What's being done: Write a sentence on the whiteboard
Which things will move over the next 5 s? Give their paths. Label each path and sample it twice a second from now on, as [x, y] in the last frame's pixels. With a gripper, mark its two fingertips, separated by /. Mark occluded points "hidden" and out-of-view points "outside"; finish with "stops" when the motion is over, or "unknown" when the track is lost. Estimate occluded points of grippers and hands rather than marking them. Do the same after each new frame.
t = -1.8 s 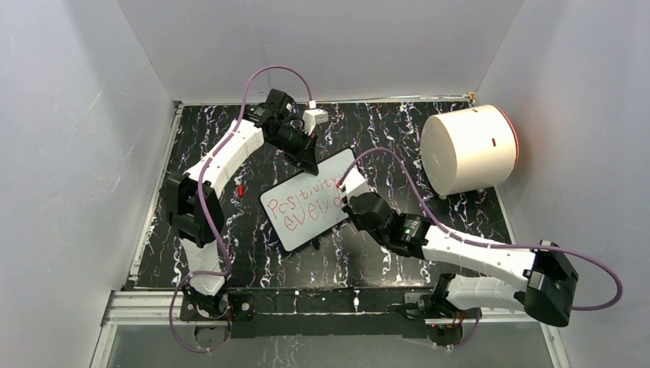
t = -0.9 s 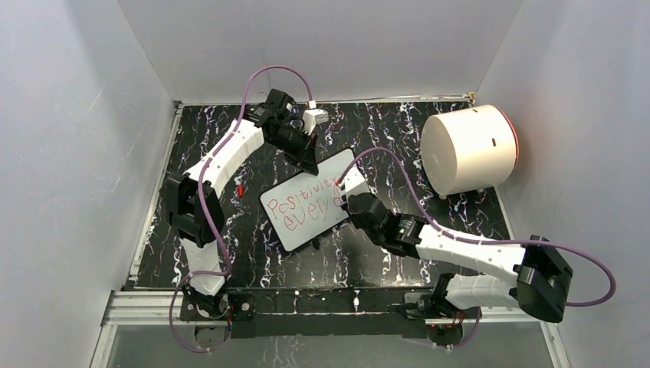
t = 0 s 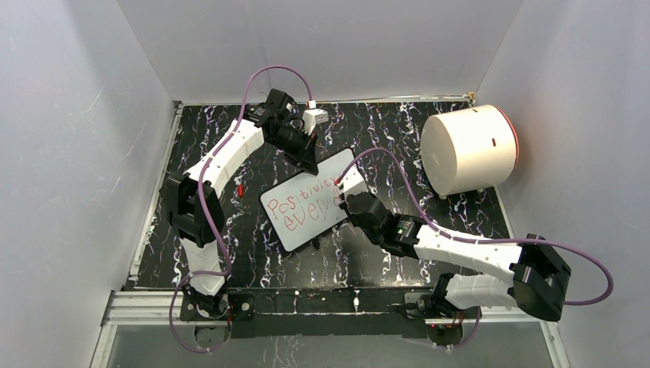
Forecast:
robot's right gripper: [349, 201]/[352, 200] [349, 206]/[352, 204] [352, 210]/[354, 208] [353, 206]/[355, 205] [352, 201]/[355, 200] [353, 206]/[355, 205] [360, 209]/[362, 207] [357, 203]/[360, 201] [356, 199]/[359, 198] [357, 201]/[359, 200] [363, 203]/[366, 202]

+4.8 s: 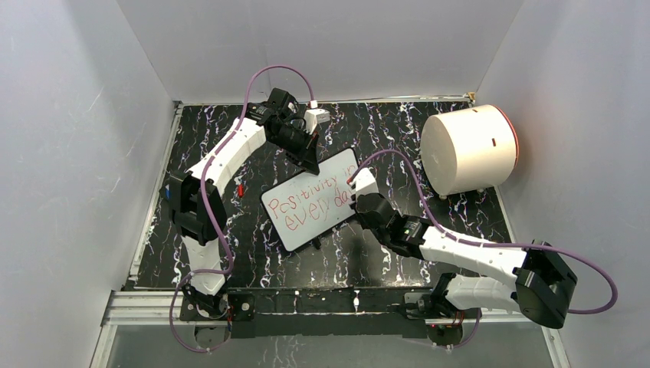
white marker pen: [359, 208] [361, 206] [362, 204] [360, 205] [361, 208] [367, 206] [372, 204] [376, 204] [386, 204] [391, 201] [393, 201]
robot's left gripper: [318, 172]/[319, 173] [318, 172]/[319, 173] [318, 172]/[319, 173] [318, 172]/[319, 173] [318, 172]/[319, 173] [319, 172]/[319, 173] [319, 172]/[319, 172] [320, 172]/[320, 172] [314, 159]/[323, 165] [259, 145]/[282, 149] [226, 183]/[246, 179]
robot's right gripper: [360, 205]/[363, 204] [365, 200]/[367, 198] [362, 197]/[365, 196] [362, 204]/[364, 202] [359, 214]/[362, 213] [365, 207]/[367, 205] [369, 202]/[372, 201] [368, 202]/[371, 201] [378, 198]/[381, 198] [384, 194]/[387, 193] [387, 196]/[390, 195]

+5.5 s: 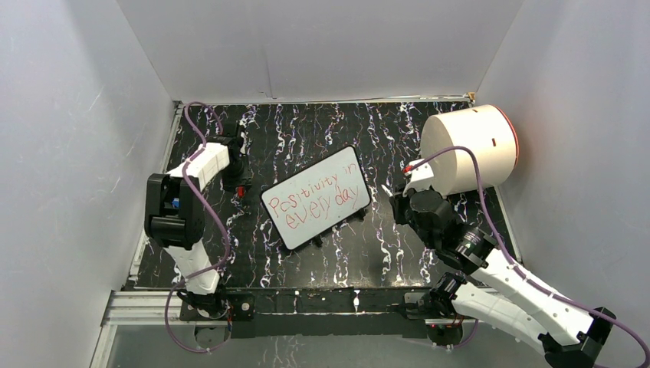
white marker pen: [395, 201] [395, 201] [395, 201] [374, 194] [353, 187] [333, 183] [322, 180] stops
red marker cap: [240, 189] [240, 189] [240, 189] [241, 175] [243, 160] [256, 153] [287, 156] [295, 155] stops
robot's left gripper: [236, 192]/[245, 190] [236, 189]/[242, 188] [240, 191]/[242, 190] [240, 185]/[243, 184] [240, 160]/[242, 158] [257, 153]/[258, 152] [288, 155]/[289, 154] [295, 153]/[296, 152] stops
robot's right gripper: [391, 197]/[394, 196] [391, 197]/[394, 196] [390, 197]/[393, 196] [376, 199]/[378, 198] [352, 187]/[355, 185] [331, 183]/[333, 181] [324, 182]/[326, 180] stops

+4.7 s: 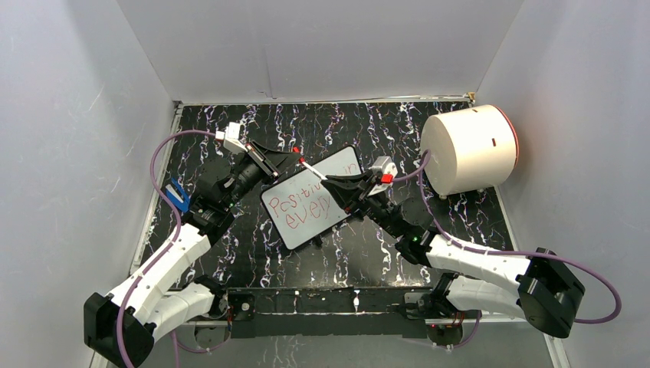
white marker pen: [321, 176] [322, 178] [322, 178] [323, 177] [323, 177] [324, 175] [329, 170] [330, 166] [331, 162] [350, 167] [381, 183]
red marker cap: [299, 156] [299, 156] [299, 155] [300, 155] [302, 155] [303, 154] [311, 149] [314, 147] [318, 145] [340, 152] [376, 167]
robot's left gripper: [299, 154]/[300, 153] [299, 154]/[299, 153] [299, 154]/[300, 153] [300, 153]/[301, 152] [301, 154]/[302, 153] [303, 154]/[304, 153] [313, 150]/[314, 149] [317, 148]/[317, 147] [334, 183]/[334, 183] [299, 171]/[315, 168] [236, 168]/[264, 157]
robot's right gripper: [323, 178]/[325, 175] [323, 180]/[325, 178] [324, 179]/[326, 177] [325, 178]/[327, 176] [325, 178]/[327, 176] [324, 174]/[326, 172] [326, 165]/[328, 164] [328, 163]/[331, 161] [332, 162]/[334, 161] [350, 167]/[353, 166] [383, 180]/[385, 180]

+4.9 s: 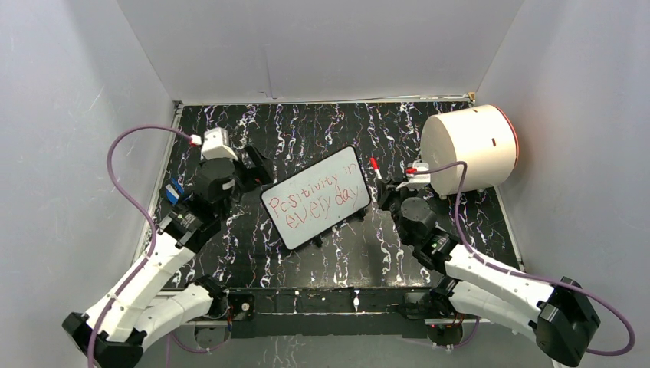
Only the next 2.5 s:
white marker pen: [380, 178] [391, 210] [391, 221] stops
red marker cap: [374, 163] [388, 196] [390, 205] hidden [390, 205] [390, 205]
robot's left gripper: [243, 167]/[271, 159] [216, 181]/[245, 171] [207, 190]/[236, 182] [202, 198]/[231, 191] [177, 201]/[208, 195] [156, 210]/[188, 206]
robot's right gripper: [380, 178]/[382, 178] [392, 207]/[395, 207] [391, 215]/[397, 216] [387, 206]/[413, 212] [422, 189]/[453, 197] [445, 194]/[477, 200]

